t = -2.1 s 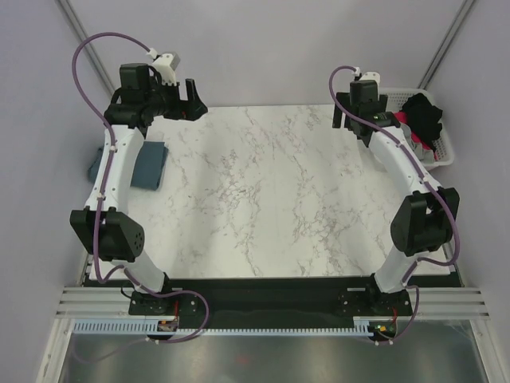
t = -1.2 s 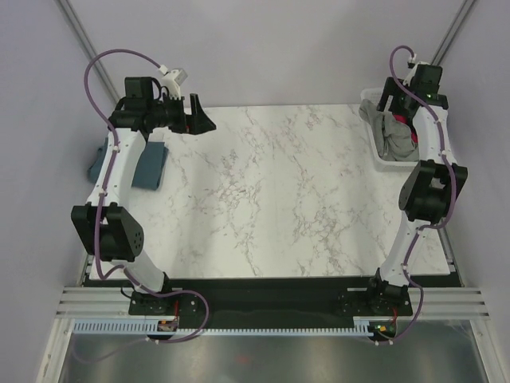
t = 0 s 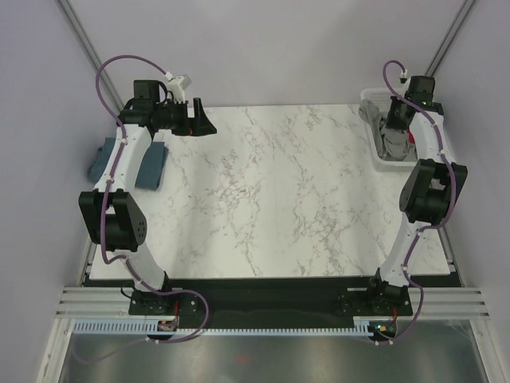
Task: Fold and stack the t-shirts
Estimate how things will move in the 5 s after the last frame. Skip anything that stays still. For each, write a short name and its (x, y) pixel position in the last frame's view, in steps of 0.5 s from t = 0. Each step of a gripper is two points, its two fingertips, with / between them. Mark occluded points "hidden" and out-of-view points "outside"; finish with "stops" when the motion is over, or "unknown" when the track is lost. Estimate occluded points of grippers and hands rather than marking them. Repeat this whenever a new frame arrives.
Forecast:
grey t-shirt: (393, 134) (345, 100) (235, 130) (241, 186) (243, 199) (243, 199) (243, 199) (243, 199) (243, 198) (260, 171) (284, 156)
robot's left gripper: (198, 130)/(215, 131) (180, 126)/(203, 127) (166, 125)/(192, 125) (172, 154)/(195, 154) (176, 185)/(197, 185) (175, 186)/(197, 186) (175, 187)/(197, 186) (176, 187)/(197, 187) (172, 186)/(194, 185) (171, 176)/(193, 176) (169, 169)/(191, 169)
robot's right gripper: (388, 125)/(388, 125) (325, 54)/(325, 54) (300, 71)/(300, 71) (292, 148)/(305, 134) (258, 164)/(268, 154) (256, 175)/(263, 167) (257, 179)/(260, 175) (256, 171)/(258, 170) (258, 168)/(258, 168) (281, 87)/(281, 87) (283, 92)/(283, 92)

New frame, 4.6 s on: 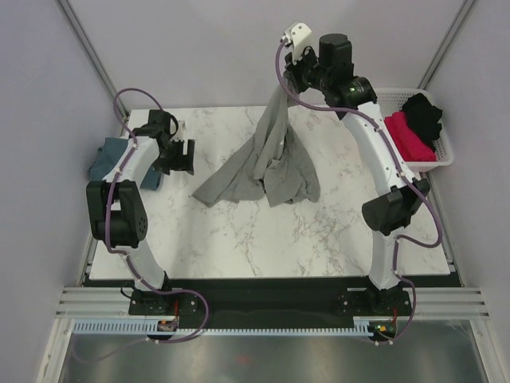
grey t-shirt: (267, 160) (290, 154) (289, 141) (298, 134) (309, 135) (307, 138) (290, 132) (262, 122) (283, 151) (280, 171) (282, 173)
robot's left gripper: (170, 173)/(192, 173) (170, 169)/(192, 169) (203, 169)/(222, 173) (254, 181)/(270, 189) (266, 172)/(281, 182) (263, 169)/(270, 173) (264, 169)/(264, 169) (199, 57)/(199, 57) (220, 86)/(220, 86) (211, 130)/(233, 141) (217, 160)/(237, 166)
robot's right gripper: (284, 74)/(284, 74) (280, 97)/(280, 97) (292, 30)/(292, 30) (331, 57)/(331, 57) (334, 57)/(334, 57) (333, 61)/(333, 61) (333, 65)/(333, 65) (337, 57)/(337, 57) (329, 111)/(329, 111) (313, 139)/(324, 137) (289, 130)/(297, 126)

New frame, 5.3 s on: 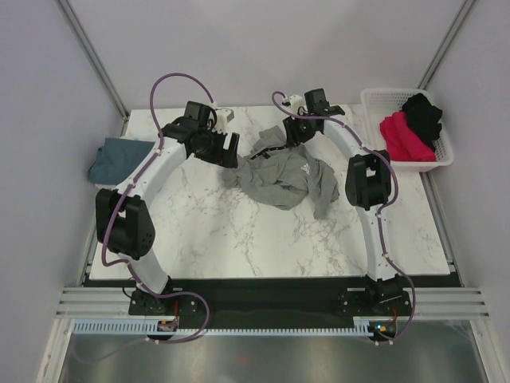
grey t-shirt: (282, 173) (288, 164) (293, 155) (296, 144) (296, 149) (296, 155) (300, 154) (300, 168) stops
robot's left gripper: (216, 159)/(237, 165) (216, 158)/(237, 164) (220, 161)/(240, 165) (238, 146)/(255, 150) (250, 150)/(258, 152) (255, 131)/(255, 131) (305, 136)/(306, 137) (248, 155)/(257, 158) (238, 152)/(247, 155) (236, 157)/(245, 160) (235, 157)/(244, 160)
robot's right gripper: (288, 145)/(295, 141) (292, 139)/(292, 139) (300, 86)/(300, 86) (307, 77)/(307, 77) (312, 86)/(312, 86) (316, 107)/(335, 96) (314, 104)/(334, 95) (316, 149)/(331, 143) (324, 196)/(334, 188) (327, 188)/(336, 183) (327, 189)/(333, 185)

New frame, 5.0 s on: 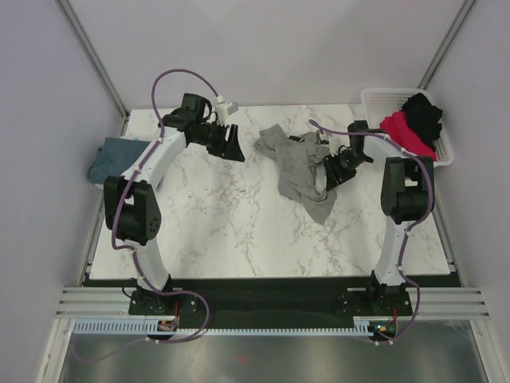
grey t-shirt: (300, 169) (302, 161) (309, 144) (321, 135) (323, 131) (311, 127) (258, 102) (294, 157) (294, 173) stops
robot's left gripper: (235, 156)/(244, 160) (235, 153)/(245, 156) (247, 157)/(257, 162) (296, 161)/(304, 169) (296, 173)/(299, 177) (270, 147)/(270, 147) (227, 74)/(227, 74) (238, 115)/(238, 115) (253, 133)/(260, 140) (243, 183)/(250, 190) (255, 208)/(261, 216)
robot's right gripper: (327, 189)/(333, 186) (330, 181)/(330, 181) (346, 70)/(346, 70) (347, 57)/(347, 57) (352, 49)/(352, 49) (360, 44)/(360, 44) (390, 21)/(390, 21) (377, 52)/(377, 52) (353, 99)/(353, 99) (356, 97)/(356, 97) (352, 100)/(352, 100)

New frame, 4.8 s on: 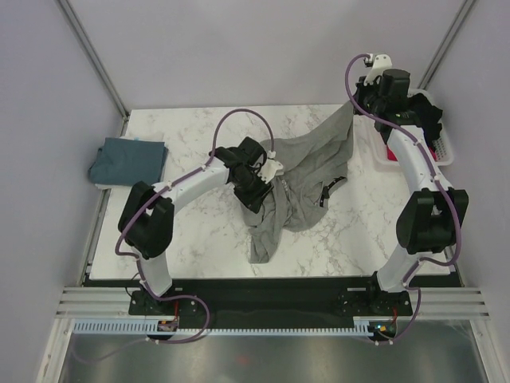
robot's left gripper: (251, 204)/(258, 211) (255, 212)/(261, 219) (257, 213)/(264, 221) (258, 216)/(258, 216) (226, 183)/(227, 184) (197, 149)/(200, 151) (198, 142)/(206, 147) (188, 139)/(196, 143) (184, 146)/(192, 149) (183, 147)/(190, 149) (185, 150)/(193, 152)
robot's right gripper: (353, 99)/(353, 99) (351, 100)/(351, 100) (351, 100)/(351, 100) (355, 101)/(355, 101) (357, 102)/(357, 102) (359, 102)/(359, 102) (370, 95)/(370, 95) (367, 98)/(367, 98) (368, 100)/(368, 100) stops

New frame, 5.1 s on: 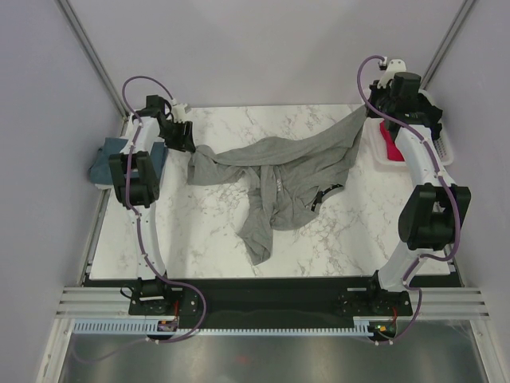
robot's left gripper: (186, 150)/(195, 151) (189, 150)/(194, 150) (189, 151)/(196, 151) (189, 152)/(194, 151) (195, 154)/(196, 153) (194, 150)/(194, 150) (188, 137)/(190, 137) (184, 138)/(191, 137) (187, 145)/(193, 145) (189, 144)/(195, 144) (196, 146)/(196, 146)
robot's right gripper: (368, 104)/(368, 104) (365, 104)/(365, 104) (361, 104)/(361, 104) (356, 104)/(356, 104) (354, 104)/(354, 104) (354, 104)/(354, 104) (354, 104)/(354, 104) (354, 104)/(354, 104) (354, 104)/(354, 104) stops

